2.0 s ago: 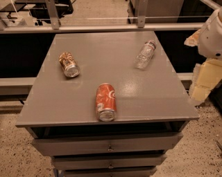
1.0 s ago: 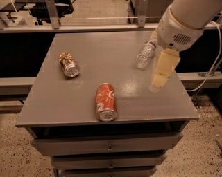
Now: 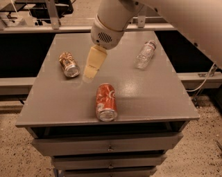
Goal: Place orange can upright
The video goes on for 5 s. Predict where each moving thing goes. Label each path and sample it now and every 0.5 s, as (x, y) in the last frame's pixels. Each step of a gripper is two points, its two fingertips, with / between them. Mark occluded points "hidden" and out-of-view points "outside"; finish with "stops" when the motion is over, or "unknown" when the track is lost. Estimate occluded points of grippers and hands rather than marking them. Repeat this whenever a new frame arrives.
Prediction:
orange-gold patterned can: (69, 65) (69, 65) (69, 65) (69, 65) (69, 65) (69, 65) (69, 65) (69, 65) (69, 65) (70, 64) (74, 61)
robot gripper: (86, 82)/(97, 33) (83, 78)/(96, 32) (74, 67)/(91, 29) (65, 59)/(90, 32) (56, 57)/(93, 38) (49, 63)/(89, 45) (42, 70)/(85, 51) (42, 71)/(86, 53) (47, 72)/(86, 56) (58, 72)/(81, 62) (66, 68)/(82, 59)

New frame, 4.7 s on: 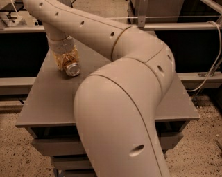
orange-gold patterned can: (70, 64) (76, 60) (82, 56) (89, 54) (99, 57) (100, 54) (102, 51) (104, 49) (108, 52) (111, 55) (113, 60)
robot gripper: (62, 72)/(79, 63) (67, 66)/(84, 57) (73, 60)/(90, 51) (79, 57)/(96, 48) (86, 59)/(101, 51) (88, 55)/(101, 48) (90, 51)/(100, 45) (93, 49)/(100, 44) (97, 51)/(104, 45) (101, 55)/(108, 48) (102, 62)/(110, 53)

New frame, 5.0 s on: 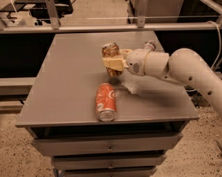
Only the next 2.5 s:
orange-gold patterned can: (113, 60) (115, 63) (118, 67) (121, 69) (123, 70) (123, 70)
robot gripper: (102, 62)/(110, 53) (105, 65)/(113, 56) (108, 69)/(116, 59) (111, 74)/(119, 60) (113, 82)/(123, 57) (127, 77)/(140, 52)

